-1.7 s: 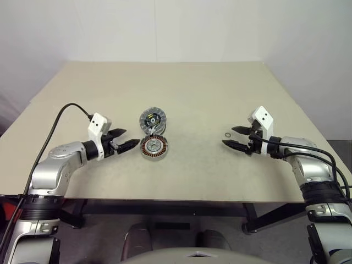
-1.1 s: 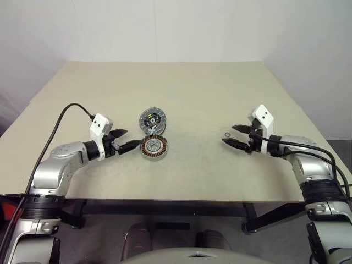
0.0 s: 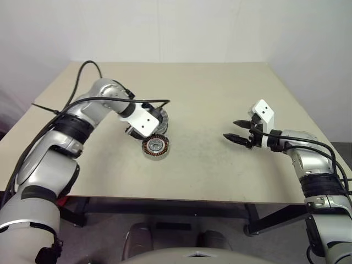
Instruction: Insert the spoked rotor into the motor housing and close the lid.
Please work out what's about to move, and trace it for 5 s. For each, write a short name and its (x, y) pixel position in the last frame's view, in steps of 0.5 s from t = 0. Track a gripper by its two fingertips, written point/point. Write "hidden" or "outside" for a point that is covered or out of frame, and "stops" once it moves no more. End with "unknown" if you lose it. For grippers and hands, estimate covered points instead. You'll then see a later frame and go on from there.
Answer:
motor housing with copper coils: (156, 147) (156, 147) (157, 147) (157, 147) (157, 147) (158, 147) (158, 147) (158, 147) (158, 147) (168, 143) (181, 138)
round gray lid with circuit board: (155, 120) (156, 120) (156, 119) (156, 119) (157, 119) (158, 119) (158, 119) (158, 119) (158, 119) (167, 115) (179, 110)
left gripper: (149, 141)/(163, 119) (146, 150)/(164, 128) (145, 155)/(164, 135) (146, 156)/(164, 136) (147, 157)/(165, 137) (149, 157)/(167, 139) (149, 157)/(167, 139) (149, 156)/(168, 139) (150, 156)/(169, 140) (160, 152)/(178, 136) (173, 148)/(189, 130)
right gripper: (223, 135)/(233, 122) (222, 131)/(233, 118) (222, 127)/(233, 115) (222, 124)/(233, 113) (222, 123)/(234, 111) (223, 120)/(235, 109) (224, 116)/(238, 106) (225, 114)/(239, 105) stops

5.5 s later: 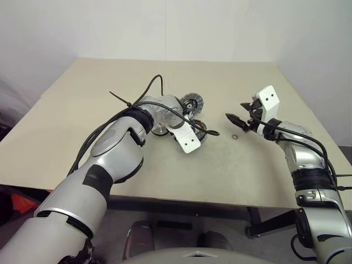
motor housing with copper coils: (194, 133) (193, 134) (194, 136) (195, 137) (192, 137) (189, 137) stops
round gray lid with circuit board: (190, 105) (188, 108) (186, 110) (186, 112) (182, 112) (179, 113) stops
spoked rotor: (161, 125) (160, 125) (159, 125) hidden hidden (153, 126) stops
small metal washer: (235, 137) (235, 137) (234, 137) (235, 137) (232, 136) (228, 135) (228, 135) (228, 133) (220, 131) (205, 133) (190, 134)
left gripper: (185, 143)/(200, 124) (185, 146)/(198, 125) (187, 149)/(198, 125) (180, 155)/(186, 129) (173, 149)/(170, 129) (165, 144)/(154, 128) (160, 140)/(146, 127) (157, 138)/(143, 125) (155, 138)/(141, 126) (154, 140)/(140, 128) (153, 142)/(139, 129)
right gripper: (225, 114)/(240, 104) (225, 115)/(240, 106) (225, 118)/(240, 109) (224, 122)/(239, 113) (224, 128)/(239, 120) (224, 134)/(239, 128) (225, 136)/(237, 131) (226, 134)/(232, 131) (218, 133)/(221, 130) (203, 134)/(207, 131) (189, 135)/(193, 132)

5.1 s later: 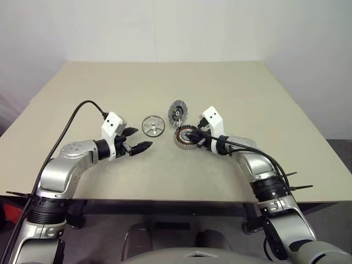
left gripper: (153, 142)/(139, 130) (153, 142)/(139, 129) (153, 142)/(139, 129) (153, 142)/(139, 130) (153, 142)/(139, 130) (152, 142)/(139, 130) (152, 143)/(138, 130) (152, 143)/(137, 130) (149, 141)/(134, 132) (150, 138)/(135, 133) (161, 133)/(146, 129)
right gripper: (186, 135)/(190, 132) (186, 136)/(190, 133) (186, 136)/(190, 132) (185, 135)/(189, 131) (183, 137)/(193, 129) (180, 134)/(192, 123) (182, 129)/(186, 125) (184, 134)/(186, 132) (185, 126)/(187, 125) (188, 124)/(190, 122) (192, 122)/(193, 121)

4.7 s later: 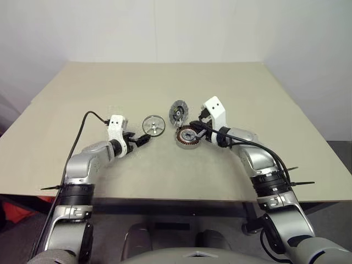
left gripper: (151, 136)/(136, 134) (168, 131)/(152, 126) (163, 122)/(154, 124) (157, 117)/(152, 125) (148, 122)/(144, 132) (148, 126)/(145, 133) (150, 131)/(148, 135) (150, 132)/(149, 135) (152, 130)/(150, 134) (154, 129)/(152, 133) (156, 128)/(153, 132)
right gripper: (189, 124)/(191, 122) (193, 121)/(195, 120) (194, 121)/(195, 120) stops

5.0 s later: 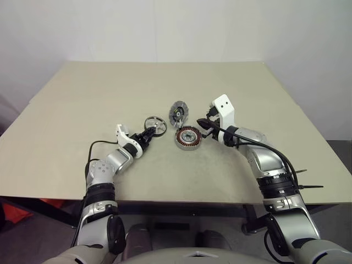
spoked rotor: (156, 127) (154, 127) (154, 138) (180, 135) (195, 134) (197, 134) (193, 134) (190, 134) (187, 134) (187, 135) (187, 137)
left gripper: (156, 128)/(153, 132) (153, 129)/(151, 133) (150, 140)/(149, 145) (175, 136)/(173, 141) (192, 134)/(189, 139) (194, 134)/(192, 139) (189, 135)/(186, 140) (186, 134)/(184, 139) (182, 135)/(180, 139) stops
right gripper: (196, 121)/(198, 119) (197, 122)/(199, 120) (199, 122)/(201, 120) (207, 121)/(209, 119) (212, 130)/(214, 128) stops

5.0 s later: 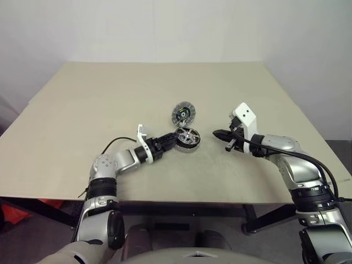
motor housing with copper coils: (187, 140) (186, 140) (186, 140) (186, 140) (185, 140) (186, 140) (184, 139) (181, 138) (181, 136) (182, 132) (180, 125)
spoked rotor: (187, 137) (186, 139) (186, 139) (186, 139) (185, 138) (186, 138) (184, 137) (181, 136) (182, 133) (184, 129) (183, 123)
left gripper: (180, 134)/(178, 140) (172, 144)/(169, 148) (167, 135)/(164, 137) (166, 133)/(164, 136) (170, 124)/(168, 128) (169, 129)/(167, 133) stops
right gripper: (212, 133)/(214, 131) (209, 131)/(211, 130) (186, 134)/(188, 132) (191, 129)/(193, 127) (206, 144)/(203, 134) (196, 148)/(193, 134) (194, 149)/(189, 131) (190, 148)/(185, 129) (190, 146)/(183, 127) (190, 142)/(182, 123) (187, 135)/(181, 118)

